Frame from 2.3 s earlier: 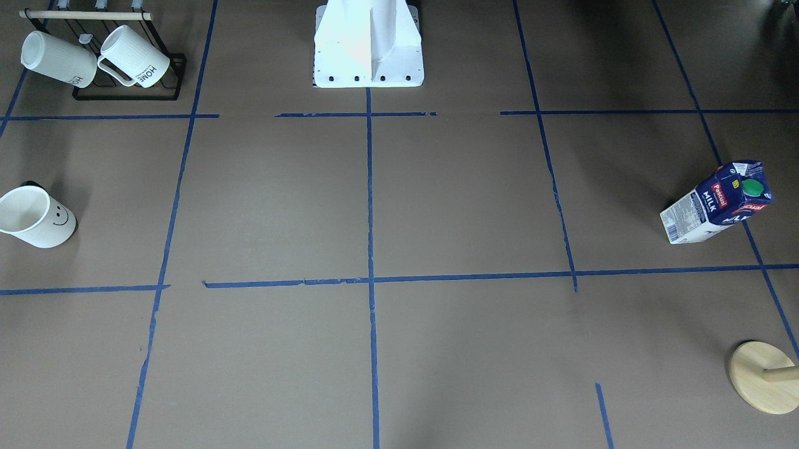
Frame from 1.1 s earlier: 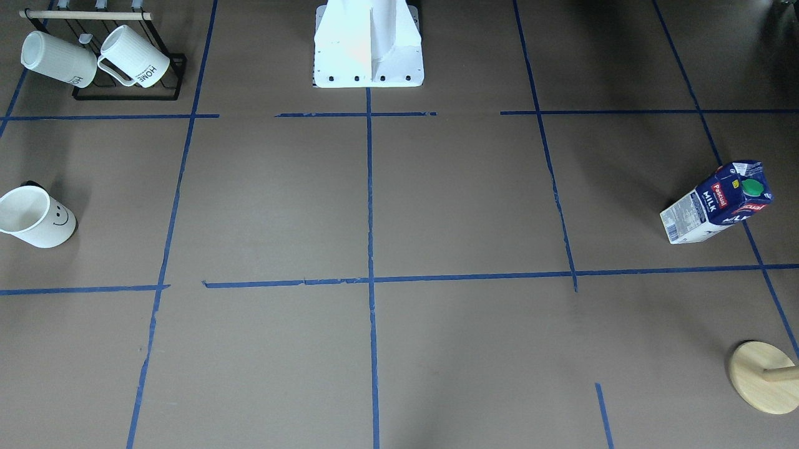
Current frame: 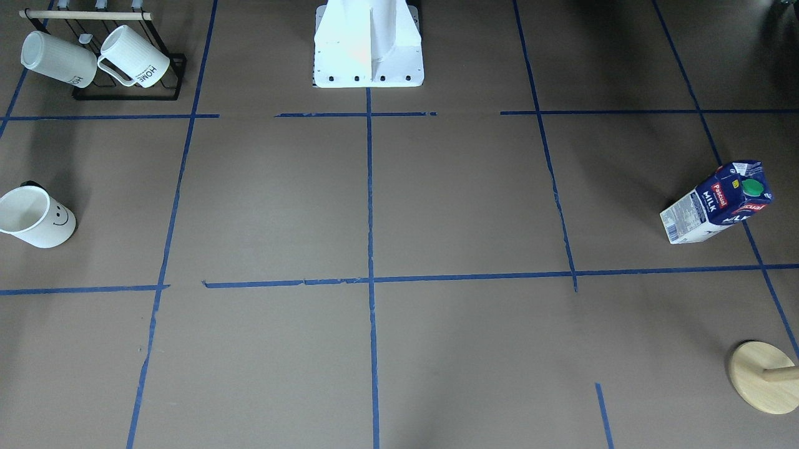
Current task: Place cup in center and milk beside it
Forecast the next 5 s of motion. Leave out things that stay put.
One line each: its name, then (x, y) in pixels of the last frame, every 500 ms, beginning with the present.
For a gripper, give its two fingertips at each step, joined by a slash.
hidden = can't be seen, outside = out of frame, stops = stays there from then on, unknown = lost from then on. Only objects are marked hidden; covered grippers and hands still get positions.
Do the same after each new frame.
white mug with black handle: (37, 217) (37, 217) (53, 218) (103, 220) (154, 222) (219, 230) (284, 238) (348, 246) stops
robot's left gripper: outside outside outside outside outside outside outside outside outside outside/(784, 183) (778, 195)/(735, 196)
robot's right gripper: outside (14, 215)/outside (19, 211)/outside (16, 216)/(12, 216) (134, 222)/(131, 222) (289, 229)/(286, 229) (337, 239)/(334, 239) (334, 241)/(331, 241) (342, 240)/(320, 235) (281, 218)/(238, 212) (241, 209)/(198, 205)

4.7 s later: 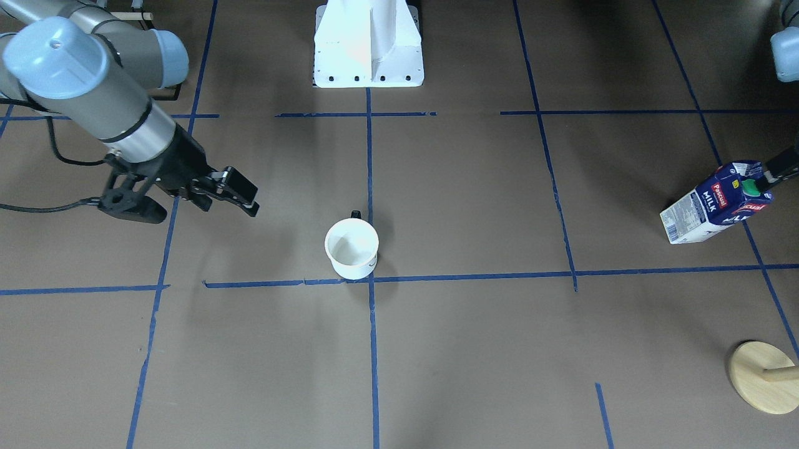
blue and white milk carton: (715, 203) (715, 203) (715, 203) (713, 203) (646, 216) (567, 224) (483, 224) (415, 225) (407, 228) (401, 229) (401, 229)
robot's left gripper: outside/(758, 190) (776, 196)/(733, 198) (758, 197)/(715, 199) (742, 199)/(709, 200) (708, 212)/(687, 213) (537, 215)/(514, 215) (448, 215)/(425, 214) (425, 220)/(403, 220) (417, 225)/(396, 224) (418, 221)/(377, 220) (464, 223)/(406, 220)
robot's right gripper: (256, 212)/(212, 207) (240, 209)/(197, 205) (240, 209)/(196, 205) (239, 210)/(196, 206) (240, 205)/(197, 202) (230, 200)/(186, 197) (229, 200)/(185, 198) (227, 199)/(183, 198) (226, 199)/(182, 198) (225, 201)/(181, 199) (183, 203)/(138, 203)

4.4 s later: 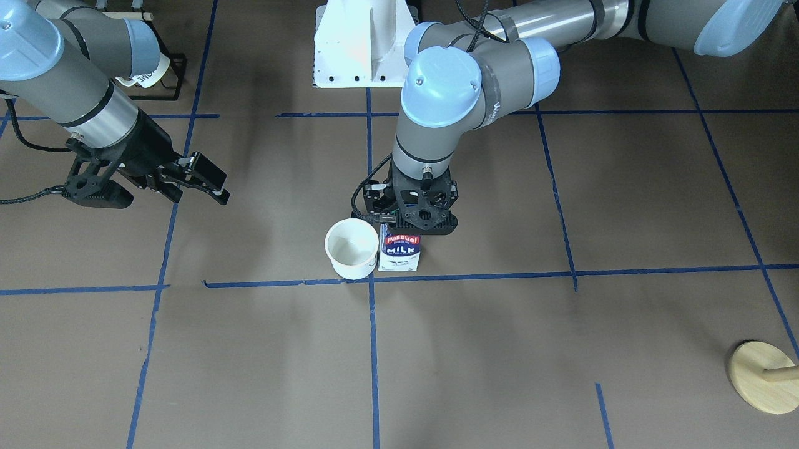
robot's left gripper: (416, 221)/(381, 221) (442, 223)/(386, 221) (605, 227)/(546, 218) outside/(794, 231) outside outside outside outside outside stops
robot's right gripper: (225, 200)/(181, 199) (206, 201)/(162, 200) (68, 208)/(18, 214) outside outside outside outside outside outside outside outside

